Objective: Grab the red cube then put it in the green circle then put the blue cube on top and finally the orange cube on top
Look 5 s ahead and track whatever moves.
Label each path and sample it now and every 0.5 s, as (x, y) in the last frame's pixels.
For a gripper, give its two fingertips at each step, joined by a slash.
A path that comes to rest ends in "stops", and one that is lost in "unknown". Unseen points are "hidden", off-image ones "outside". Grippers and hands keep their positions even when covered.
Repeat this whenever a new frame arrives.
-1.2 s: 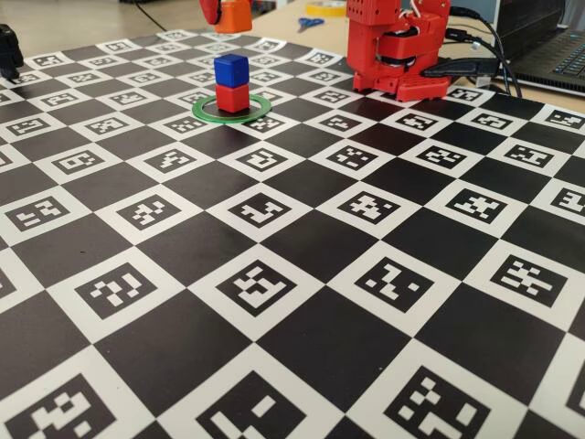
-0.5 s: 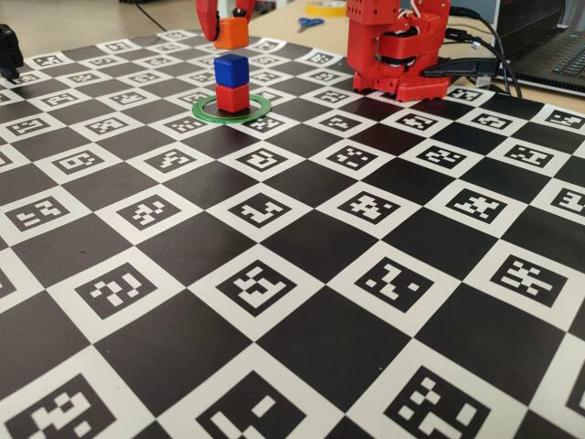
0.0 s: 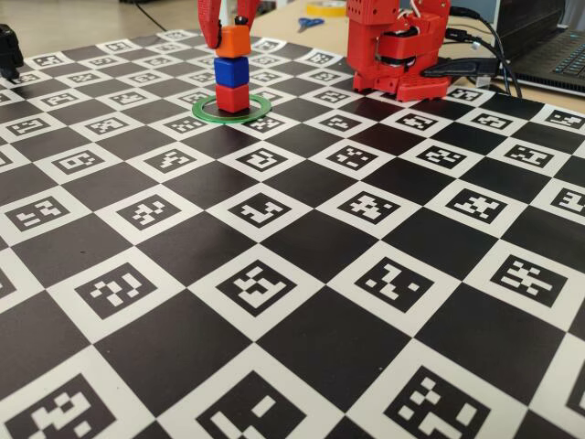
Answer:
red robot gripper: (214, 48)/(241, 40) (212, 48)/(240, 41) (211, 48)/(238, 41) (208, 49)/(237, 42) (188, 46)/(237, 43) (176, 44)/(239, 43) outside outside outside outside (327, 81)/(321, 80)

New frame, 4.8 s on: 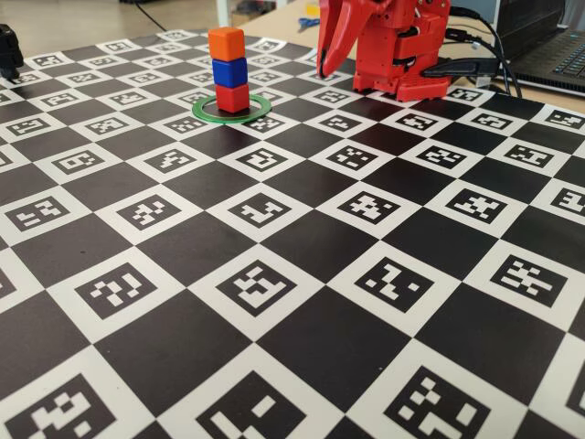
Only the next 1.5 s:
red robot gripper: (325, 77)/(320, 75) (328, 88)/(322, 87) (332, 100)/(324, 100) (335, 112)/(325, 112)

